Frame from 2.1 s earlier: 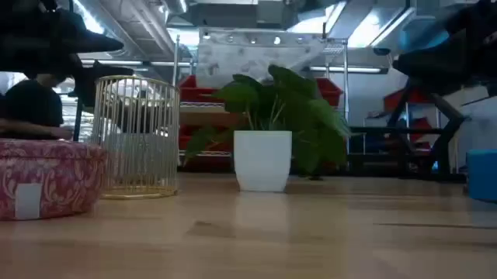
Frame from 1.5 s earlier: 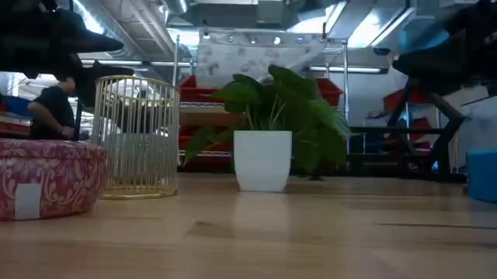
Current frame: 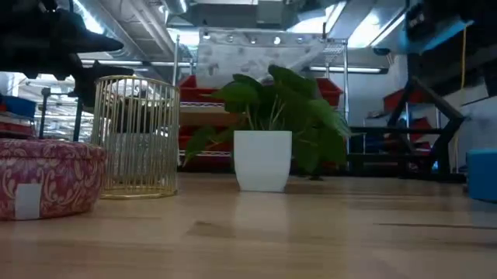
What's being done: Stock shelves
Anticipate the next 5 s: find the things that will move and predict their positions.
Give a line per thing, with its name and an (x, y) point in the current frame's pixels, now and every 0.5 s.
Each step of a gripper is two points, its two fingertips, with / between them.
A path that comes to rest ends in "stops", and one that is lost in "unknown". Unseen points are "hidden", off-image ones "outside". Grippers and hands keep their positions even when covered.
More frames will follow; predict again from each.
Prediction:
leafy plant in white pot: (266, 130) (266, 130) (266, 130) (266, 130) (266, 130) (265, 129) (263, 128) (262, 128) (259, 128) (255, 129) (253, 129)
right gripper: (408, 19)/(410, 38) (360, 24)/(333, 52) (347, 76)/(326, 93) (339, 134)/(331, 137) (320, 171)/(313, 168) (321, 161)/(316, 154) (335, 121)/(334, 110) (331, 116)/(331, 104) (300, 167)/(295, 158) (281, 194)/(278, 188) (267, 182)/(265, 177)

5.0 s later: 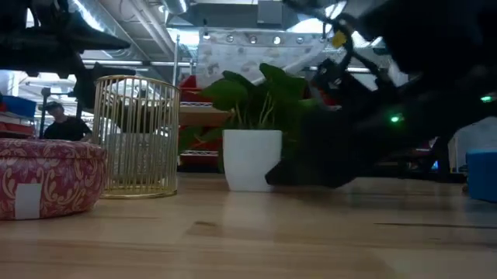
leafy plant in white pot: (253, 129) (244, 130) (241, 132) (241, 132) (245, 134) (245, 134) (245, 134) (244, 134) (242, 134) (238, 135) (236, 135)
left gripper: (130, 44)/(137, 71) (130, 49)/(135, 74) (130, 50)/(135, 74) (131, 51)/(135, 74) (134, 63)/(133, 88) (134, 66)/(133, 91) (135, 61)/(133, 87) (136, 63)/(134, 88) (136, 71)/(137, 92) stops
right gripper: (267, 182)/(265, 177) (250, 189)/(248, 184) (244, 167)/(242, 161) (235, 143)/(232, 139) (266, 152)/(297, 158) (264, 157)/(301, 164) (257, 150)/(293, 161) (226, 166)/(269, 173) (217, 179)/(261, 183) (212, 183)/(256, 183) (208, 179)/(253, 180)

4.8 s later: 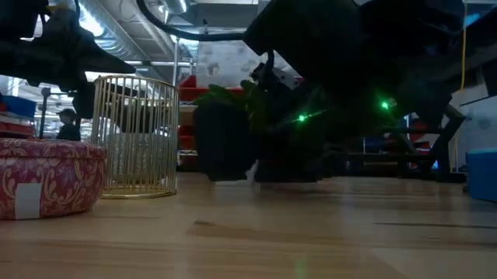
leafy plant in white pot: (237, 135) (234, 135) (234, 135) (236, 135) (237, 136) (237, 136) (238, 136) (240, 137) (242, 138) (245, 139) (247, 139)
right gripper: (211, 179)/(255, 179) (202, 180)/(249, 182) (210, 178)/(251, 182) (245, 172)/(264, 177) (251, 170)/(269, 175) (237, 171)/(268, 176) (224, 171)/(268, 177) (220, 174)/(268, 178) stops

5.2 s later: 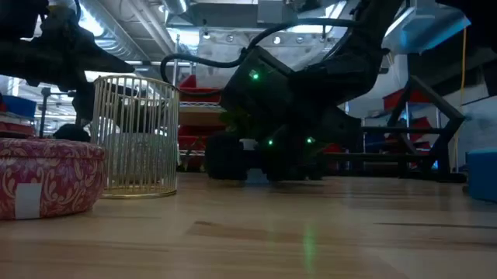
leafy plant in white pot: (247, 139) (237, 110) (211, 26) (192, 27) (196, 52) (199, 78) (198, 84) (195, 84) stops
left gripper: (135, 70)/(137, 92) (131, 60)/(135, 82) (113, 18)/(125, 34) (98, 0)/(114, 1) (100, 0)/(116, 6) (103, 0)/(118, 11) stops
right gripper: (222, 175)/(269, 177) (211, 148)/(261, 151) (188, 61)/(232, 70) (170, 56)/(204, 66) (176, 76)/(207, 83) (182, 97)/(210, 100) (181, 101)/(210, 103) (178, 101)/(210, 103) (179, 101)/(209, 103) (184, 87)/(205, 91) (181, 54)/(194, 66)

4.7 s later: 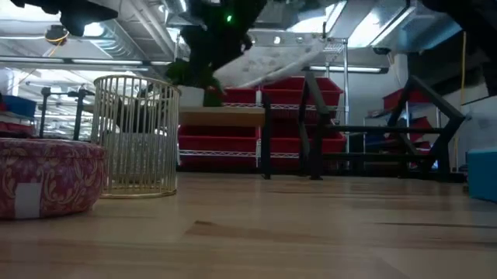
gold wire basket: (136, 137) (136, 137) (136, 137) (142, 139) (155, 108) (194, 60) (238, 71) (248, 87) (249, 91) stops
right gripper: (186, 79)/(204, 84) (177, 37)/(188, 55) (137, 27)/(144, 33) (134, 77)/(141, 79) (140, 70)/(148, 72) (181, 27)/(187, 29) (230, 54)/(234, 55) (240, 74)/(244, 74) (241, 79)/(247, 77) (237, 67)/(244, 66) (232, 49)/(238, 50)

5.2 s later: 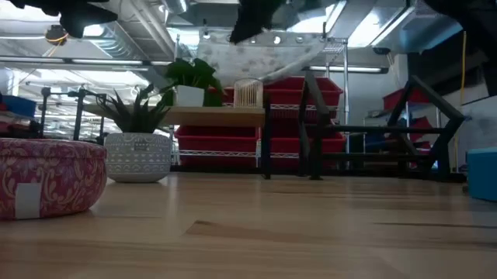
succulent in patterned pot: (137, 139) (137, 139) (137, 139) (137, 139) (137, 139) (137, 139) (134, 139) (127, 140) (123, 140) (119, 137) (116, 134)
left gripper: (109, 0)/(119, 17) (102, 0)/(116, 8) outside outside (62, 48)/(78, 56) (51, 129)/(69, 128) (72, 163)/(93, 158) (87, 172)/(106, 166) (81, 168)/(96, 162) (80, 162)/(96, 157) (80, 156)/(95, 151)
right gripper: (230, 41)/(236, 43) outside (129, 29)/(144, 51) (120, 107)/(138, 136) (155, 159)/(168, 157) (174, 172)/(180, 164) (154, 175)/(164, 169) (134, 164)/(148, 160) (134, 162)/(147, 159) (128, 157)/(141, 154) (123, 153)/(136, 150)

